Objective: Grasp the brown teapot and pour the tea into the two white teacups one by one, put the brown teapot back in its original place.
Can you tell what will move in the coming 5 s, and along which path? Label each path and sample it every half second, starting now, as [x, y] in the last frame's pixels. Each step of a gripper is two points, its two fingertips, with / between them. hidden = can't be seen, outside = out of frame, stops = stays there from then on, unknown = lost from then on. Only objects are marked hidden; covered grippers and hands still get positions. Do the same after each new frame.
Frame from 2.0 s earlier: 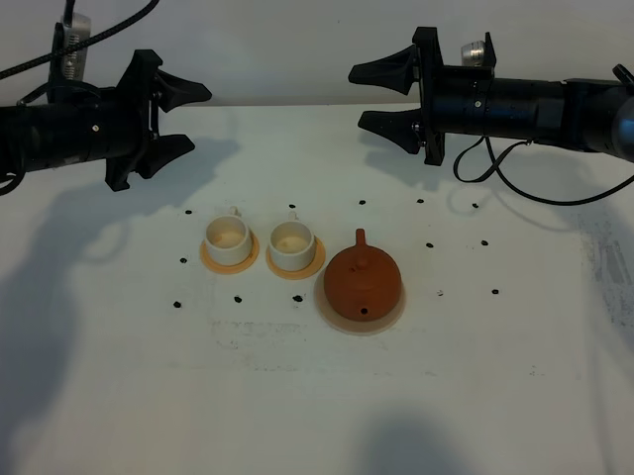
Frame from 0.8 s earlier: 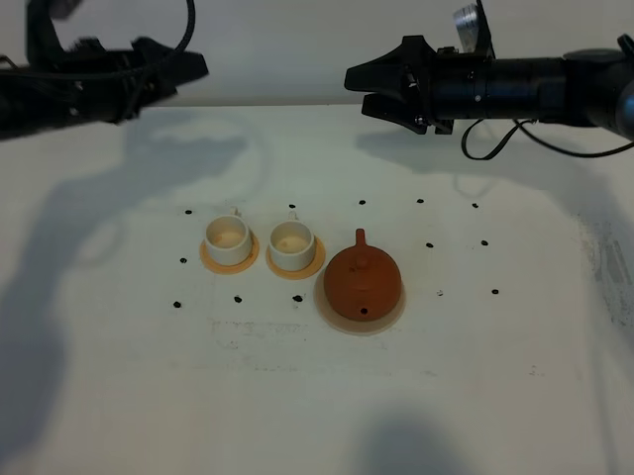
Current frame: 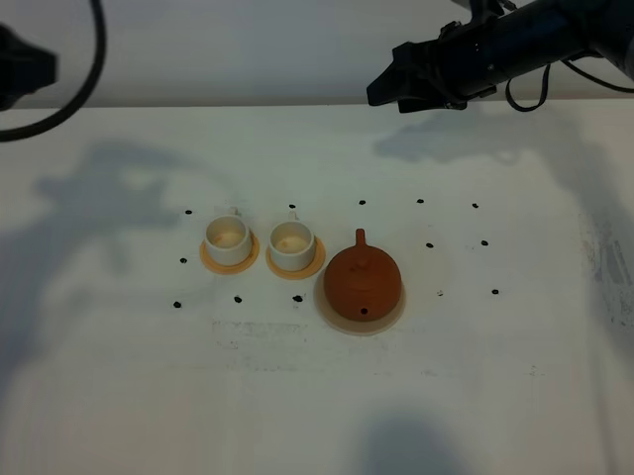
right gripper: [369, 97]/[399, 107] [364, 114]/[396, 119] [369, 122]/[403, 122] [360, 130]/[397, 126] [343, 142]/[380, 135] [322, 157]/[355, 148] [312, 170]/[339, 162] [330, 170]/[352, 163] [351, 141]/[371, 138] [368, 120]/[387, 122] [368, 167]/[383, 166]

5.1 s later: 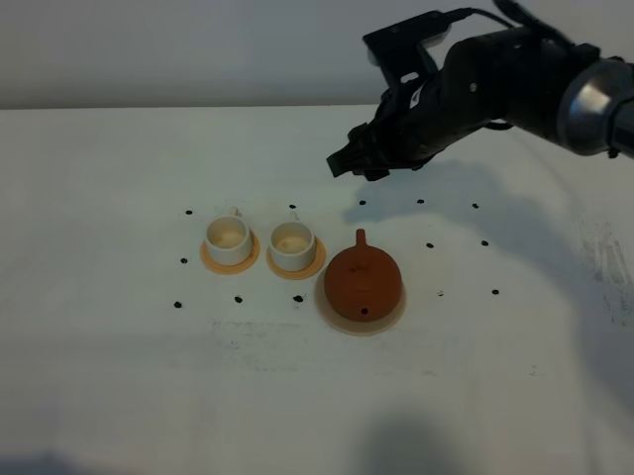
right gripper: [369, 178]/[382, 176] [357, 207]/[371, 204] [345, 231]/[360, 229] [344, 238]/[360, 236] [351, 240]/[366, 238] [360, 241]/[374, 239] [369, 241]/[381, 239] [380, 242]/[391, 239] [388, 242]/[399, 238] [392, 240]/[403, 236] [395, 233]/[406, 229]

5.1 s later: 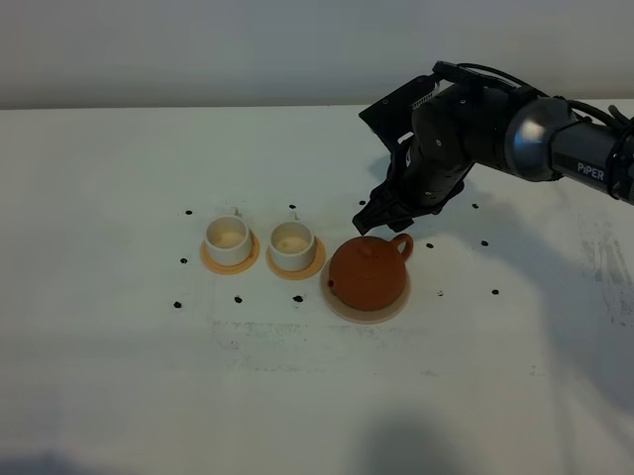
brown teapot: [369, 272] [371, 272] [375, 273] [373, 275] [372, 276] [373, 277] [374, 280] [376, 282] stops
large round beige coaster: [366, 285] [367, 284] [372, 284] [370, 287] [369, 288] [369, 288] [370, 290] [372, 292] stops
right gripper: [395, 231]/[407, 227] [405, 238]/[417, 233] [411, 247]/[423, 242] [408, 253]/[421, 247] [417, 255]/[430, 247] [429, 263]/[442, 252] [429, 275]/[442, 261] [427, 285]/[440, 269] [423, 294]/[436, 277] [418, 303]/[431, 286] [412, 305]/[425, 289]

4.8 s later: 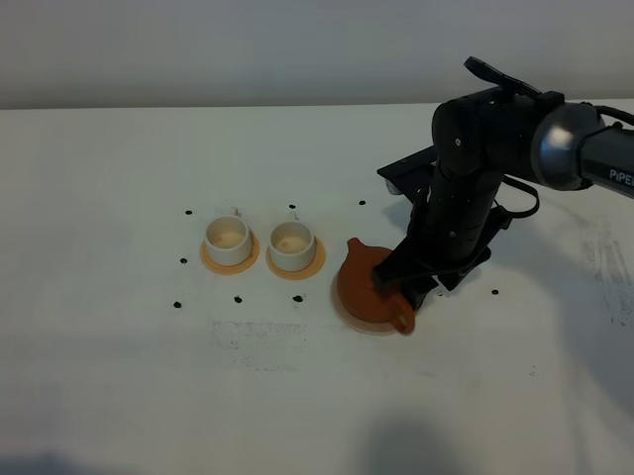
right gripper: [414, 309]/[427, 292] [407, 296]/[420, 283] [401, 283]/[413, 275] [394, 286]/[408, 282] [387, 296]/[404, 295] [382, 305]/[399, 304] [378, 316]/[395, 315] [376, 320]/[393, 317] [373, 323]/[391, 319] [375, 326]/[391, 321] [380, 328]/[393, 324]

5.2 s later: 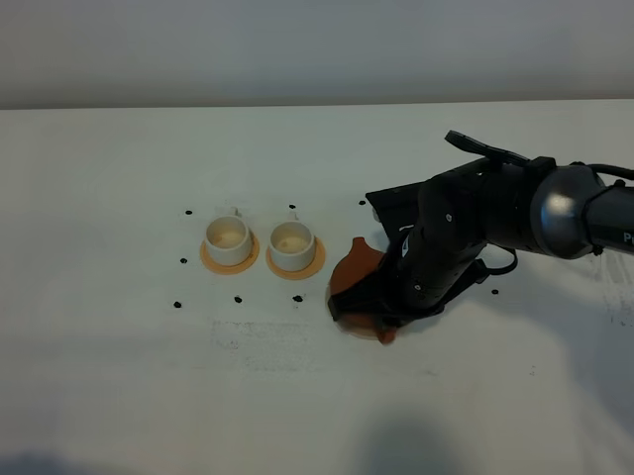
brown teapot: [369, 287] [366, 273] [362, 259] [352, 254] [346, 249] [353, 241] [354, 227] [352, 221] stops
right gripper: [382, 329]/[394, 325] [381, 317]/[393, 313] [380, 305]/[392, 302] [377, 297]/[388, 294] [377, 288]/[387, 285] [387, 276]/[396, 272] [393, 258]/[401, 253] [395, 247]/[402, 241] [397, 244]/[404, 237] [398, 241]/[403, 233] [398, 238]/[402, 229]

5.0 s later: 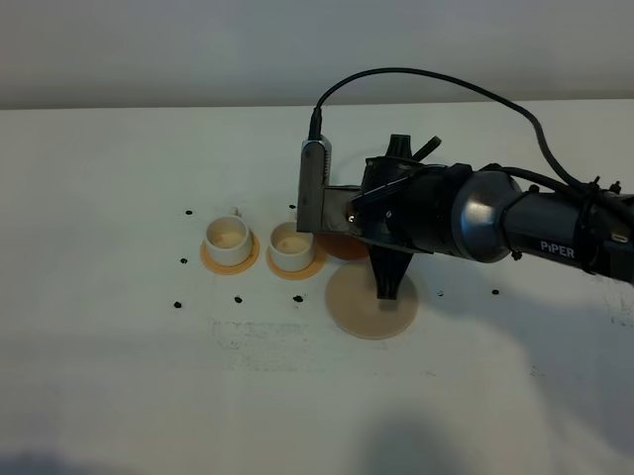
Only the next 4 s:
brown teapot: [351, 223] [350, 218] [349, 213] [347, 207] [344, 201] [343, 196] [344, 193] [345, 190] [345, 188]
right gripper: [398, 238]/[402, 230] [398, 231]/[402, 222] [398, 225]/[401, 216] [397, 219]/[399, 210] [395, 211]/[397, 202] [394, 204]/[395, 195] [395, 200]/[396, 191] [397, 196]/[397, 188] [398, 193]/[398, 184]

